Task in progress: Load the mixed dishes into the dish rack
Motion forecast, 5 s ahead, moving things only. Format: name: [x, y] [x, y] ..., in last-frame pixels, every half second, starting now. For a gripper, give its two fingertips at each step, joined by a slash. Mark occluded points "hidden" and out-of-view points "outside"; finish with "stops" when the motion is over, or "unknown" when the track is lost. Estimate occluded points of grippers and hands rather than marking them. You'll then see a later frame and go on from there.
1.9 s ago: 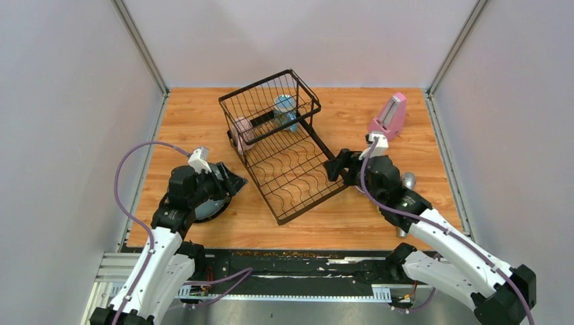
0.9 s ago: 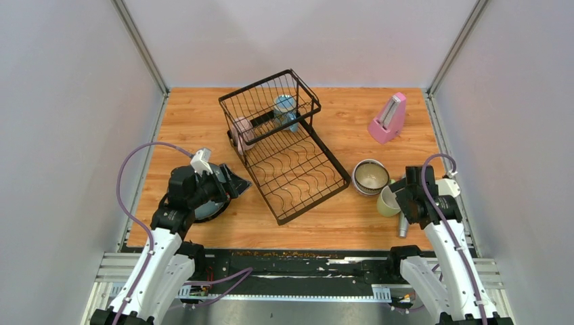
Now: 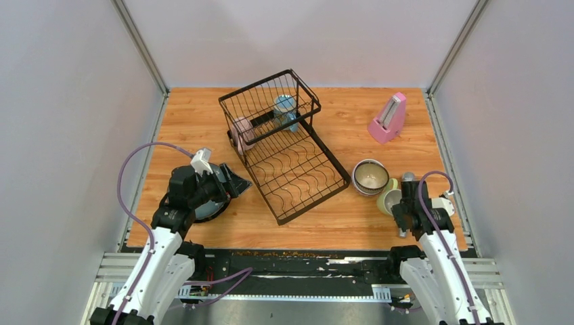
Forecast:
light green mug: [390, 198] [407, 190] [420, 178] [394, 149] [359, 148] [344, 149] [339, 146] [335, 148] [329, 154] [323, 157] [318, 160]
left gripper: [251, 184]/[244, 180] [250, 183]/[243, 179] [249, 182]/[243, 178] [250, 178]/[244, 175] [254, 176]/[247, 174] [258, 174]/[252, 171] [264, 174]/[258, 171] [272, 172]/[266, 169] [282, 172]/[275, 166] [294, 174]/[286, 162] [306, 175]/[298, 157]
right gripper: [393, 207]/[401, 213] [409, 203]/[416, 208] [421, 194]/[426, 199] [399, 159]/[403, 172] [373, 153]/[374, 165] [361, 153]/[361, 165] [356, 148]/[356, 160] [353, 149]/[352, 161] [349, 152]/[348, 166] [344, 155]/[343, 169] [339, 158]/[339, 172]

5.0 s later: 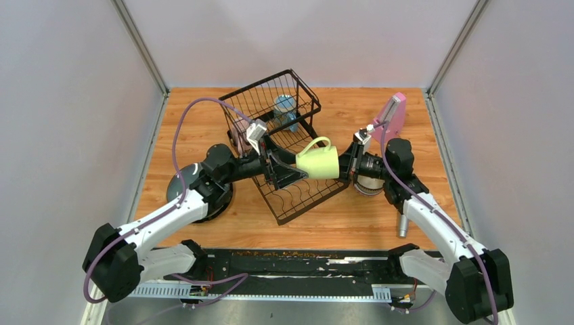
light green mug: [317, 161] [317, 159] [318, 162] [311, 169] [293, 178] [289, 179] [299, 171] [301, 165] [296, 159] [292, 154] hidden
left gripper: [307, 175]/[299, 157] [310, 173]/[300, 155] [312, 175]/[301, 157] [306, 180]/[300, 162] [289, 184]/[296, 168] [282, 185]/[295, 169] [285, 181]/[295, 165] [287, 179]/[296, 162] [289, 178]/[297, 160] [291, 178]/[300, 158] [293, 175]/[305, 155]
right gripper: [338, 158]/[338, 172] [337, 157]/[337, 172] [338, 157]/[338, 176] [335, 160]/[339, 181] [329, 166]/[339, 181] [323, 171]/[336, 182] [317, 175]/[330, 183] stops

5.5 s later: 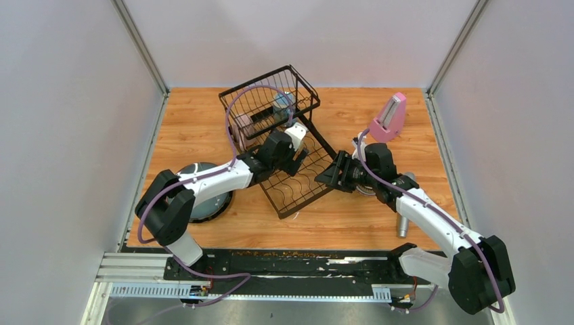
light green mug: hidden hidden [290, 143] [289, 146] [295, 163] [296, 176] [292, 183] [295, 184] [297, 185] [286, 174] [285, 169]
left gripper: [295, 172]/[309, 152] [294, 168]/[305, 150] [293, 162]/[300, 148] [294, 164]/[299, 151] [291, 179]/[299, 166] [289, 182]/[300, 169] [287, 180]/[300, 167] [288, 188]/[303, 171] [289, 193]/[302, 176] [286, 202]/[298, 185] [278, 198]/[290, 174]
right gripper: [315, 179]/[328, 186] [315, 179]/[329, 186] [316, 179]/[329, 187] [317, 181]/[330, 188] [316, 180]/[328, 187] [312, 179]/[325, 185] [310, 179]/[324, 186] [308, 178]/[321, 186] [304, 168]/[312, 178] [302, 166]/[308, 180] [297, 173]/[309, 183]

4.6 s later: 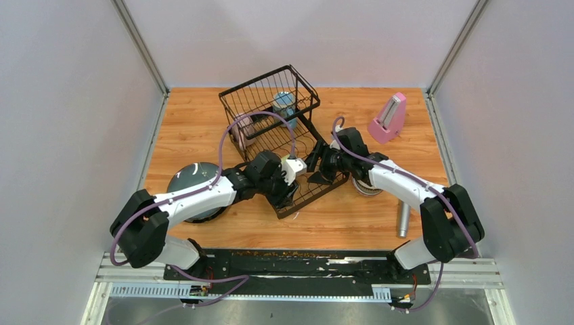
light green mug: [283, 172] [285, 169] [285, 169] [287, 168] [288, 166] [287, 166] [286, 164] [283, 172] [292, 175] [297, 179] [298, 182]
left gripper: [286, 203]/[297, 186] [279, 196]/[289, 171] [283, 187]/[288, 164] [286, 183]/[294, 169] [285, 182]/[294, 168] [287, 180]/[295, 165] [286, 176]/[292, 163] [284, 180]/[288, 168] [290, 185]/[287, 175] [292, 189]/[287, 181] [292, 193]/[286, 185]
right gripper: [302, 166]/[308, 180] [297, 173]/[309, 184] [298, 175]/[311, 186] [300, 173]/[312, 184] [300, 173]/[313, 184] [303, 173]/[316, 185] [310, 174]/[324, 183] [313, 179]/[326, 187] [311, 184]/[323, 190] [308, 186]/[320, 191] [305, 185]/[317, 190]

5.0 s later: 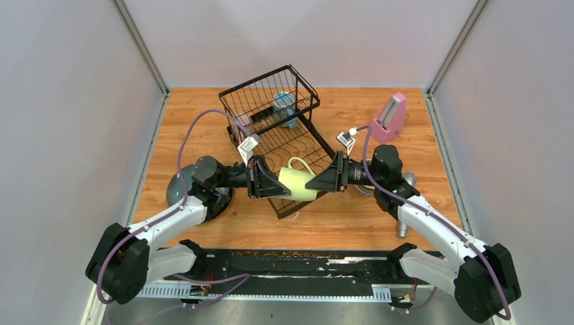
light green mug: [298, 182] [300, 178] [304, 170] [307, 168] [307, 175] [305, 176] [310, 173] [317, 169] [318, 169] [320, 167] [322, 166]
left gripper: [291, 193]/[286, 185] [288, 192]/[282, 184] [279, 190]/[272, 182] [271, 189]/[265, 181] [267, 189]/[261, 182] [269, 190]/[261, 183] [269, 192]/[262, 184] [270, 192]/[263, 184] [287, 193]/[278, 183] [311, 197]/[306, 180] [321, 189]/[315, 170]
right gripper: [305, 185]/[317, 189] [302, 182]/[317, 186] [302, 173]/[319, 176] [302, 169]/[321, 170] [300, 172]/[322, 171] [294, 171]/[320, 171] [296, 170]/[323, 170] [304, 168]/[325, 168] [314, 163]/[332, 165] [336, 154]/[352, 163] [336, 158]/[352, 167]

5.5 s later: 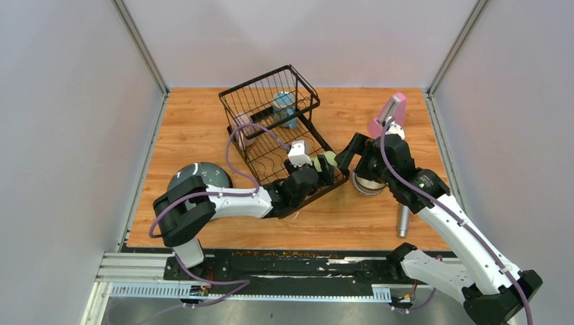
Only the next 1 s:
left gripper: [332, 181]/[324, 160] [331, 173]/[318, 152] [329, 170]/[317, 156]

